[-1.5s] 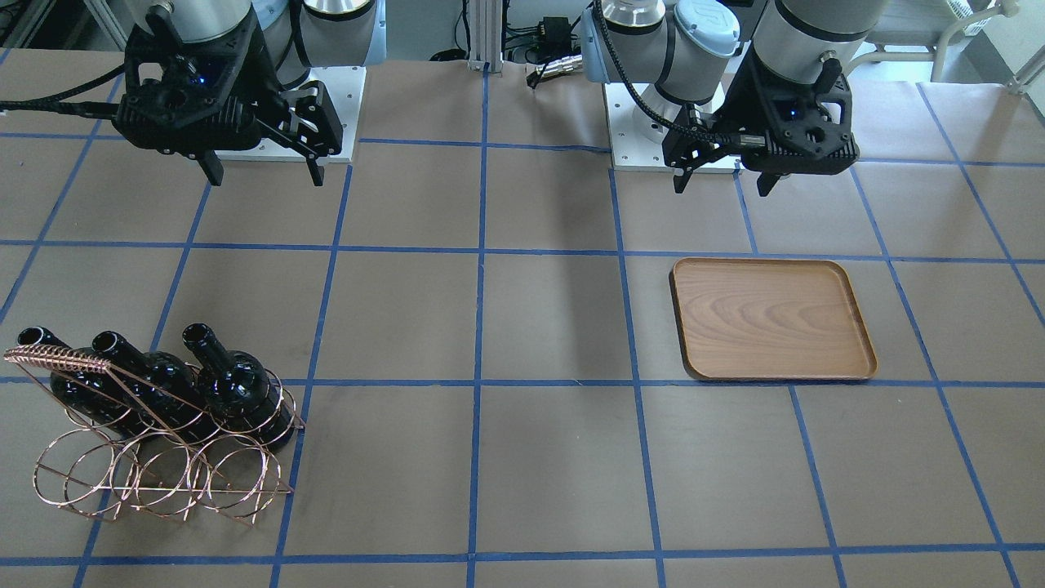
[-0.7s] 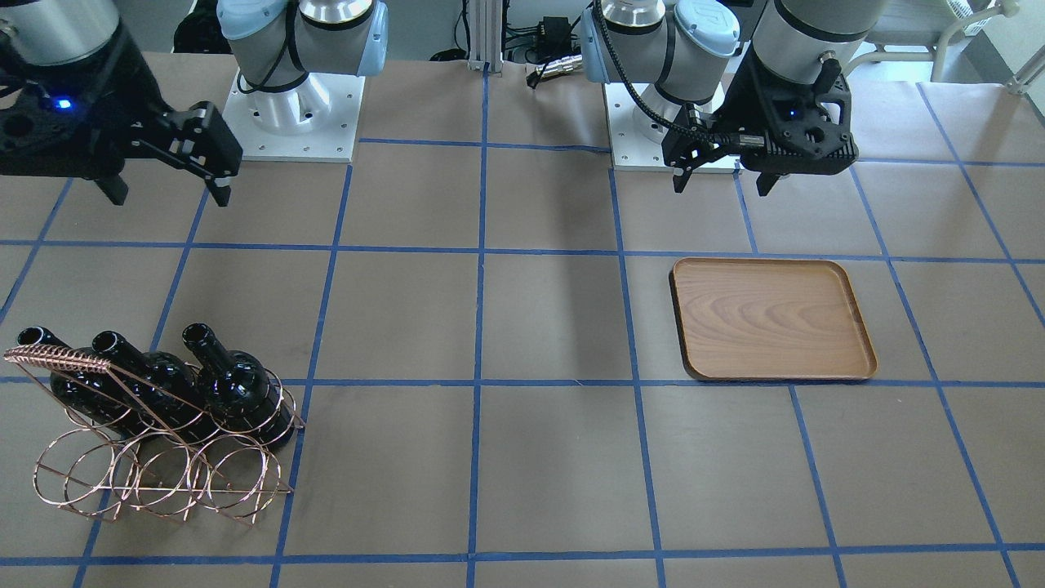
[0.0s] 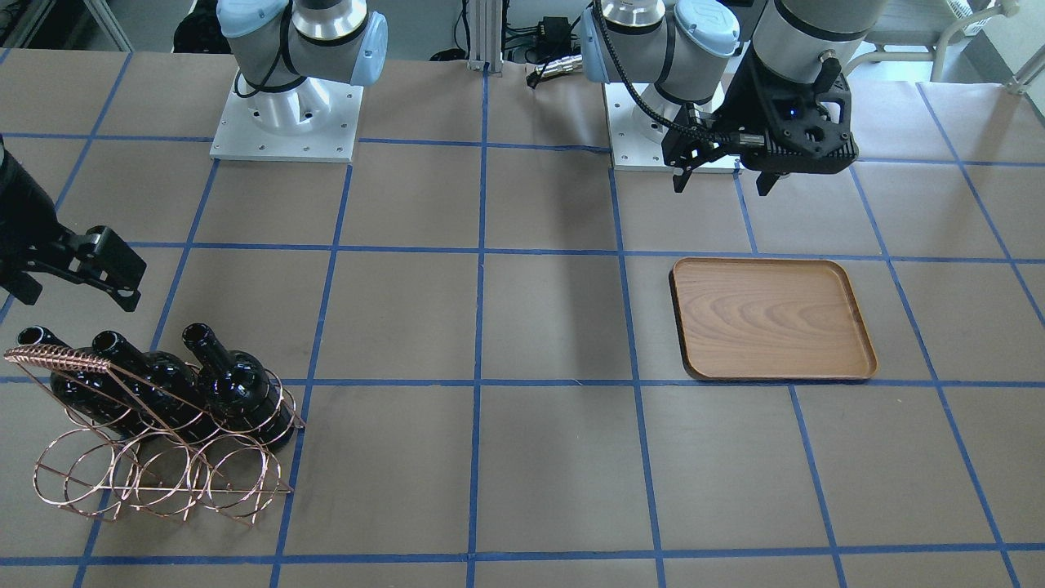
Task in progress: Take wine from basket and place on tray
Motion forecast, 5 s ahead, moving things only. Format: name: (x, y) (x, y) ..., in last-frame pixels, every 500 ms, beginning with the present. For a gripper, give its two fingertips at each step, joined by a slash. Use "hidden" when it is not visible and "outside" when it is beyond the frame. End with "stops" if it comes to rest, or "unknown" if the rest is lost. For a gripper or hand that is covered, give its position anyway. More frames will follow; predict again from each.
dark wine bottle: (158, 385) (158, 385) (158, 385) (158, 385) (158, 385) (155, 349) (149, 283) (149, 219) (303, 234) (447, 248) (488, 270)
robot's left gripper: (756, 191)/(680, 188) (756, 191)/(680, 188) (758, 191)/(682, 188) (761, 191)/(685, 189) (761, 191)/(685, 189) (762, 191)/(686, 189) (762, 192)/(686, 190) (762, 192)/(686, 190) (772, 193)/(695, 191) (834, 196)/(758, 196) (878, 196)/(806, 202)
robot's right gripper: (130, 308)/(41, 301) (145, 343)/(64, 336) (166, 346)/(94, 340) (159, 348)/(106, 343) (157, 354)/(107, 350) (147, 356)/(120, 353) (124, 330)/(95, 327) (121, 143)/(87, 139) (299, 114)/(270, 108) (460, 196)/(435, 190) (531, 238)/(508, 232)

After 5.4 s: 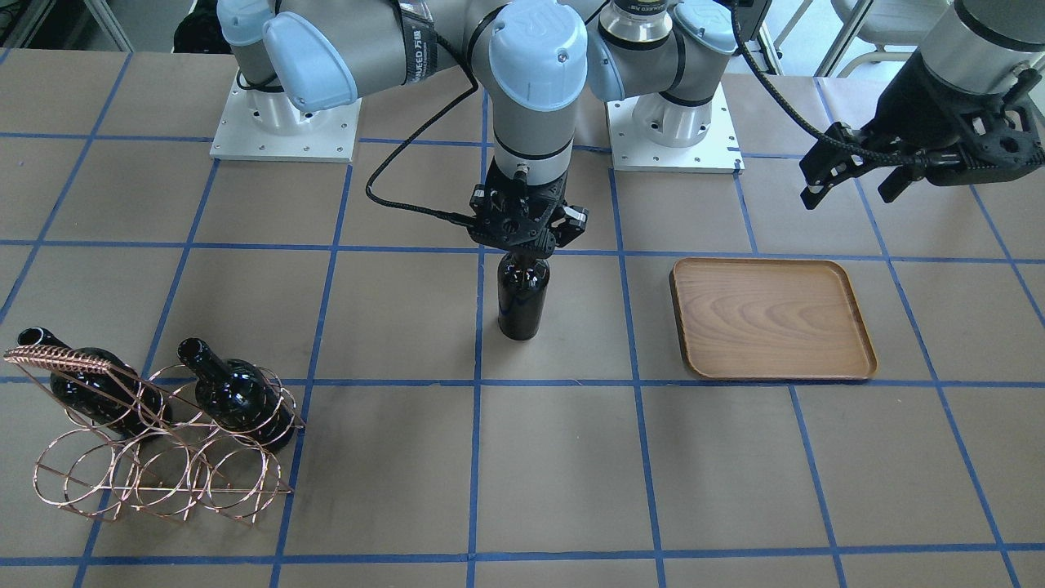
dark wine bottle: (522, 289) (522, 289) (522, 289) (522, 289) (522, 289) (522, 289) (522, 289) (522, 289) (522, 289) (522, 289) (564, 295)
robot's left gripper: (879, 197)/(808, 204) (875, 197)/(805, 203) (832, 199)/(760, 203) (727, 193)/(650, 188) (638, 182)/(563, 169) (584, 221)/(514, 204) (567, 241)/(501, 224) (558, 262)/(499, 245) (553, 262)/(502, 248) (550, 259)/(509, 248) (540, 258)/(518, 252)
robot's right gripper: (536, 250)/(513, 244) (539, 244)/(473, 233) (337, 216)/(251, 215) (276, 189)/(190, 185) (296, 181)/(207, 185) (297, 173)/(206, 181) (297, 179)/(207, 180) (299, 183)/(211, 182) stops

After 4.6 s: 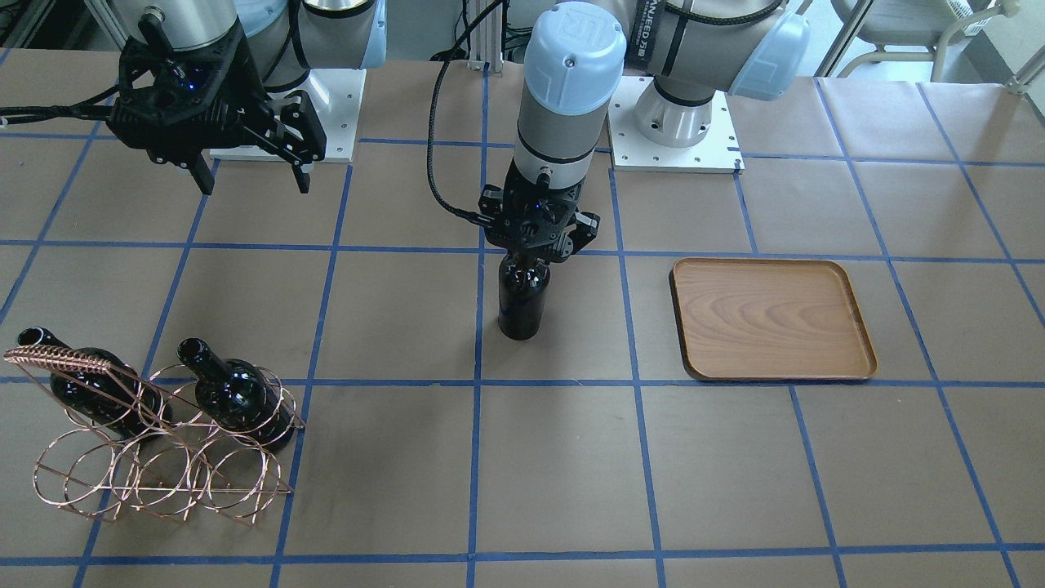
dark wine bottle: (522, 289) (575, 296) (627, 303) (679, 310) (728, 301) (777, 291) (805, 286) stops
robot's left gripper: (548, 259)/(511, 249) (540, 259)/(518, 252) (567, 261)/(544, 254) (700, 279)/(675, 273) (820, 275)/(796, 269) (846, 261)/(823, 257) (855, 258)/(833, 254) (853, 260)/(831, 256) (858, 258)/(833, 253) (895, 238)/(829, 229) (840, 225)/(769, 220)

